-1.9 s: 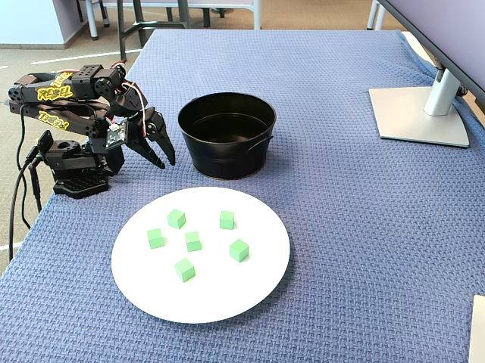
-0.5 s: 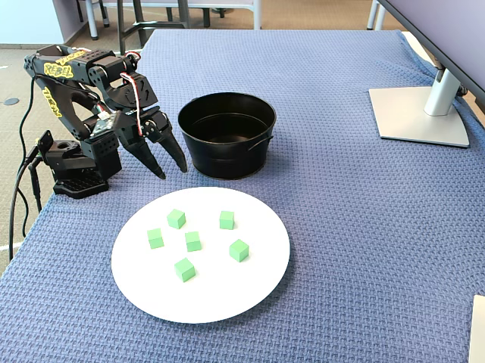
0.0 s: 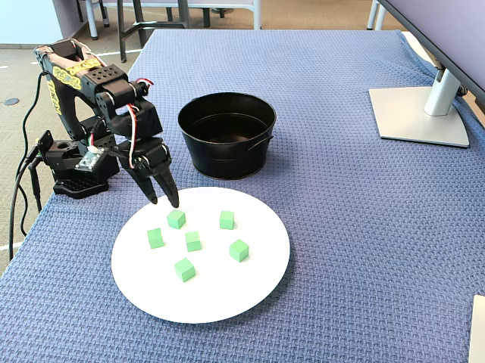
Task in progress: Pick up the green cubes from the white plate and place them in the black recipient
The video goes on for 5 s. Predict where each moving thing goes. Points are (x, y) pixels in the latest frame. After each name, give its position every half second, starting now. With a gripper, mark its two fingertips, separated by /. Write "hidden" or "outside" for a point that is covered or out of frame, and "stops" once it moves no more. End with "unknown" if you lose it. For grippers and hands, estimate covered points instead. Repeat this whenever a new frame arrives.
green cube: (177, 219) (177, 219) (177, 219) (175, 210) (179, 144) hidden hidden hidden hidden hidden hidden
gripper: (159, 207)/(171, 209) (168, 217)/(181, 221) (171, 224)/(184, 228) (174, 221)/(176, 221) (165, 156)/(167, 156) (221, 120)/(223, 119) (226, 118)/(246, 108) (202, 141)/(232, 126) (157, 210)/(190, 195) (148, 238)/(182, 225) (148, 244)/(182, 234)

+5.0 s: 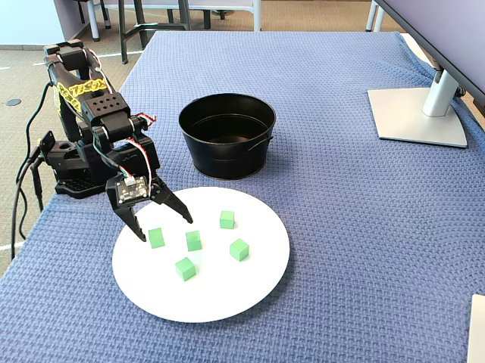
green cube: (155, 238) (154, 238) (152, 239) (160, 224) (182, 185) (205, 147) (226, 138) (226, 138) hidden hidden hidden
gripper: (148, 244)/(182, 234) (145, 247)/(179, 237) (147, 249)/(151, 247) (152, 227)/(155, 227) (200, 116)/(203, 114) (216, 114)/(230, 107) (207, 133)/(236, 123) (204, 201)/(230, 205) (218, 208)/(244, 207) (214, 220)/(242, 219) (216, 224)/(239, 223)

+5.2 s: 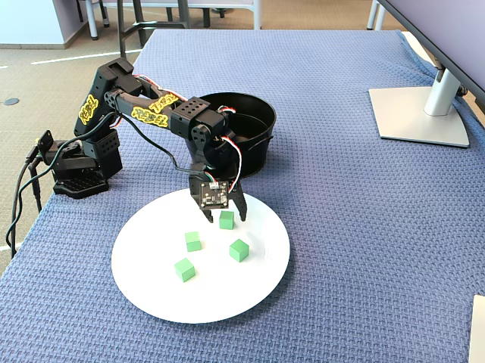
green cube: (227, 220) (227, 220) (222, 214) (209, 132) (222, 113) hidden hidden hidden hidden hidden hidden
gripper: (217, 226)/(235, 224) (217, 228)/(231, 227) (219, 224)/(222, 224) (205, 142)/(208, 141) (222, 120)/(225, 118) (220, 122)/(253, 108) (196, 197)/(232, 187) (176, 229)/(209, 214) (177, 245)/(208, 235) (181, 249)/(211, 243) (184, 252)/(208, 246)

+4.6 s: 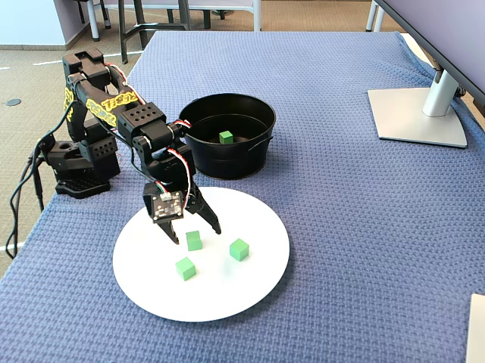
green cube: (193, 241) (190, 241) (188, 233) (194, 183) (217, 116) hidden hidden hidden (206, 140) stops
gripper: (181, 248)/(210, 243) (184, 252)/(206, 246) (185, 250)/(188, 250) (188, 189)/(191, 188) (219, 121)/(221, 119) (217, 112)/(247, 90) (207, 182)/(213, 182) (209, 225)/(210, 226) (192, 248)/(195, 254) (186, 261)/(193, 274) (181, 271)/(189, 283)

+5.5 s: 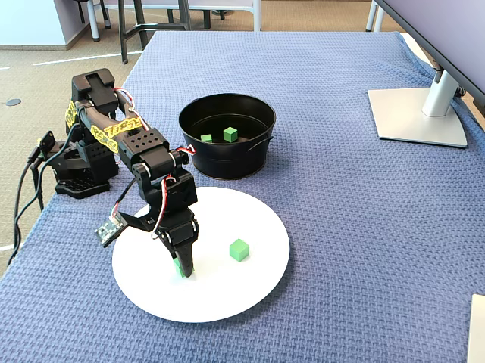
green cube: (183, 265) (174, 237) hidden hidden (250, 138) stops
gripper: (181, 271)/(182, 273) (174, 245)/(176, 246) (210, 135)/(212, 135) (222, 106)/(232, 99) (228, 145)/(246, 138) (223, 228)/(246, 230) (221, 245)/(247, 232) (228, 255)/(248, 238) (231, 257)/(251, 241) (231, 265)/(247, 252) (230, 263)/(233, 261)

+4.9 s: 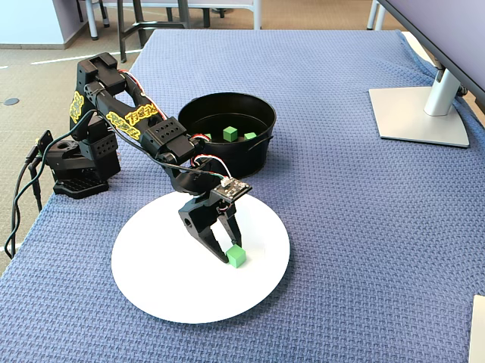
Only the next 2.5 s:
green cube: (236, 256) (220, 180) (210, 131) (210, 123) hidden hidden
gripper: (230, 264)/(233, 262) (215, 198)/(218, 196) (199, 95)/(201, 93) (210, 120)/(212, 118) (205, 118)/(217, 108) (164, 143)/(164, 143)

